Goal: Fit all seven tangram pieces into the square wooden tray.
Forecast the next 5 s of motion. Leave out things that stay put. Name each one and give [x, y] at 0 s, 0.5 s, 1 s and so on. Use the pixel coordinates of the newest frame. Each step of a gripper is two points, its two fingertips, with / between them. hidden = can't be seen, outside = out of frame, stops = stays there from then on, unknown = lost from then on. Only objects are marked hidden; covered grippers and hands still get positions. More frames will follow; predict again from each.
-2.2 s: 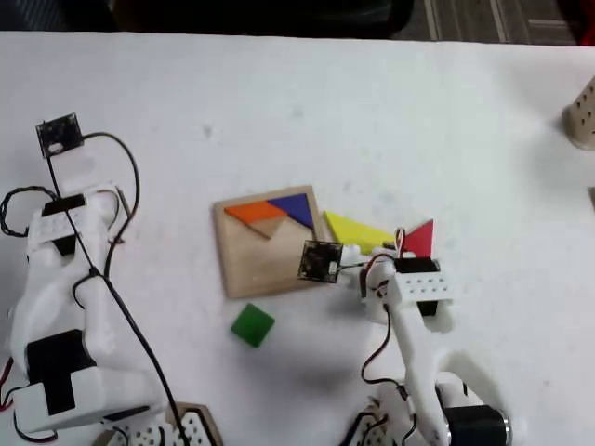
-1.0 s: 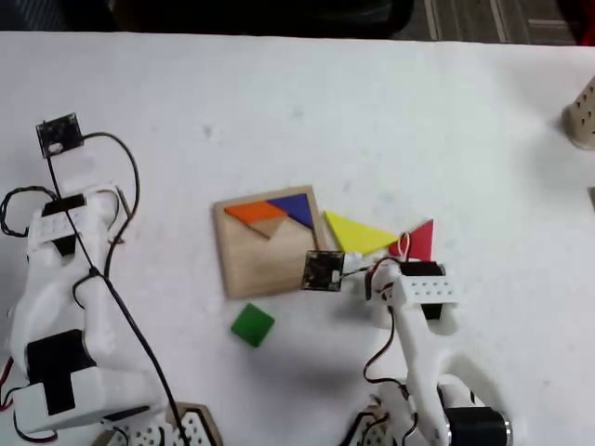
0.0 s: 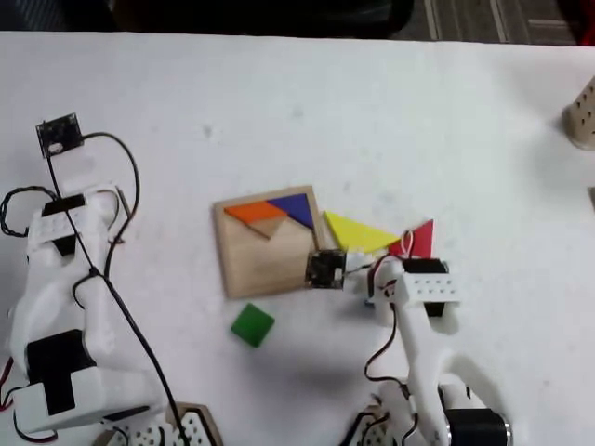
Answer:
small blue triangle: [379, 297] hidden hidden hidden [276, 269] [276, 269] hidden hidden hidden hidden [269, 260]
left gripper: [108, 242]/[123, 240] [108, 242]/[123, 240] [108, 241]/[123, 239] [108, 241]/[123, 239] [112, 240]/[127, 238] [144, 243]/[158, 244] [192, 251]/[205, 254] [241, 260]/[252, 265] [270, 263]/[280, 270] [254, 257]/[265, 264] [251, 255]/[262, 262]
right gripper: [380, 308]/[382, 286] [360, 287]/[373, 269] [321, 283]/[320, 265] [288, 279]/[274, 259] [303, 285]/[293, 258] [370, 293]/[382, 277] [414, 311]/[438, 305] [430, 337]/[450, 334] [439, 352]/[457, 350] stops

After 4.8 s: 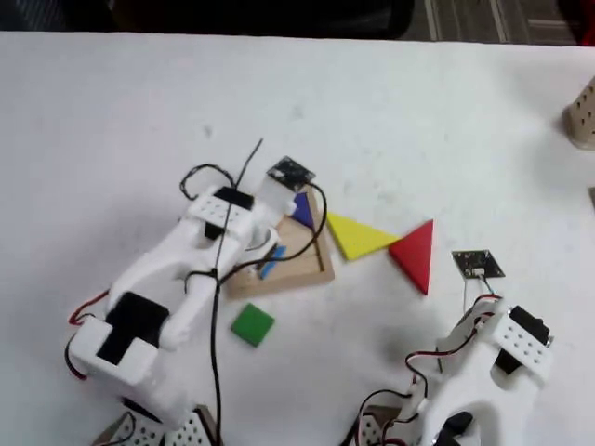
small blue triangle: [269, 260] hidden hidden hidden hidden hidden [308, 252] [298, 245] [311, 251] stops
left gripper: [243, 253]/[254, 259] [264, 259]/[274, 267] [282, 264]/[292, 271] [291, 263]/[301, 271] [286, 258]/[296, 266] [281, 254]/[291, 261] [275, 248]/[285, 256] [262, 240]/[273, 246] [285, 254]/[296, 261] [272, 250]/[283, 257] [235, 250]/[247, 256]

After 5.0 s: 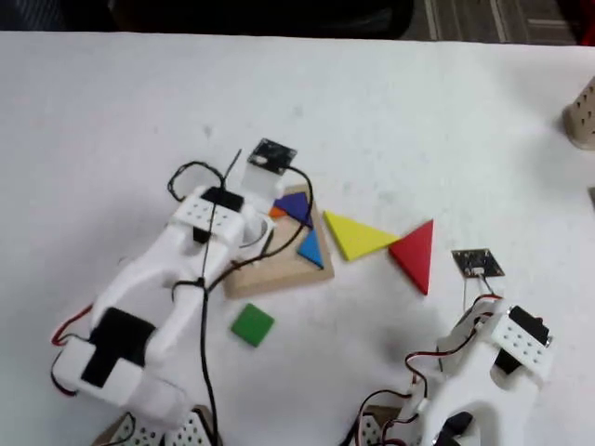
left gripper: [235, 250]/[247, 256] [243, 240]/[255, 246] [251, 239]/[263, 245] [233, 239]/[246, 244] [202, 236]/[215, 239] [155, 229]/[168, 229] [140, 224]/[153, 223] [136, 216]/[150, 215] stops
right gripper: [439, 352]/[457, 349] [439, 352]/[457, 349] [439, 352]/[457, 349] [433, 352]/[452, 348] [416, 346]/[435, 337] [352, 348]/[366, 324] [293, 371]/[302, 342] [255, 374]/[259, 341] [242, 356]/[253, 319] [240, 352]/[255, 312] [240, 350]/[258, 311]

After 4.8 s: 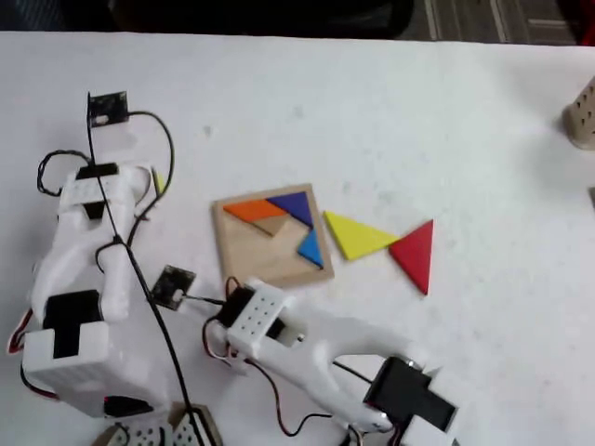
left gripper: [136, 216]/[150, 215] [136, 216]/[150, 215] [136, 216]/[150, 215] [136, 216]/[150, 215] [137, 216]/[151, 215] [137, 216]/[151, 215] [137, 216]/[151, 215] [137, 216]/[151, 215] [137, 216]/[151, 215] [142, 216]/[156, 215] [166, 217]/[179, 218]
right gripper: [240, 351]/[258, 311] [241, 349]/[258, 310] [242, 351]/[258, 313] [249, 359]/[260, 321] [246, 361]/[258, 322] [244, 341]/[258, 311] [256, 325]/[272, 297] [274, 271]/[293, 246] [280, 245]/[299, 221] [281, 224]/[306, 200] [344, 268]/[369, 249]

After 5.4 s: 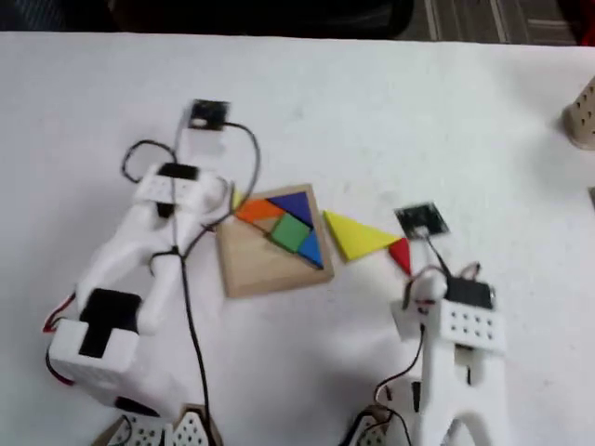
left gripper: [207, 221]/[220, 225] [273, 233]/[285, 240] [275, 231]/[287, 238] [267, 225]/[279, 231] [250, 221]/[262, 227] [258, 233]/[270, 240] [253, 233]/[265, 238] [244, 238]/[257, 243] [230, 251]/[243, 256] [243, 255]/[255, 261] [255, 259]/[266, 266]
right gripper: [398, 321]/[426, 312] [413, 347]/[441, 340] [409, 348]/[437, 340] stops

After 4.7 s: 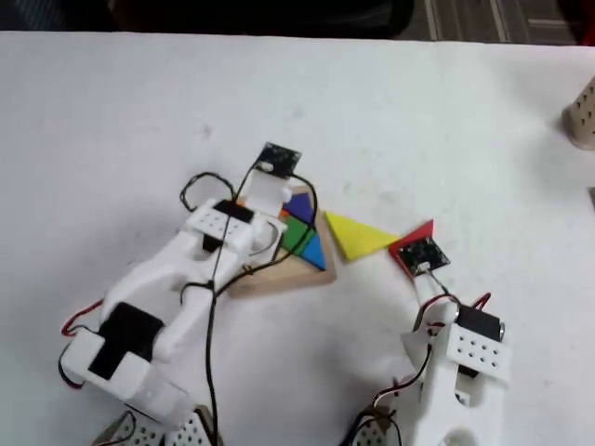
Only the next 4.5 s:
left gripper: [248, 256]/[259, 263] [259, 261]/[270, 268] [269, 266]/[280, 274] [276, 270]/[286, 278] [263, 271]/[274, 278] [251, 271]/[262, 278] [214, 260]/[227, 265] [195, 251]/[207, 255] stops
right gripper: [405, 350]/[433, 341] [405, 350]/[433, 341] [405, 350]/[433, 341] [405, 350]/[433, 341] [405, 350]/[433, 341] [405, 350]/[433, 341] [403, 331]/[432, 324] [400, 298]/[429, 295] [385, 258]/[415, 257] [378, 244]/[408, 245]

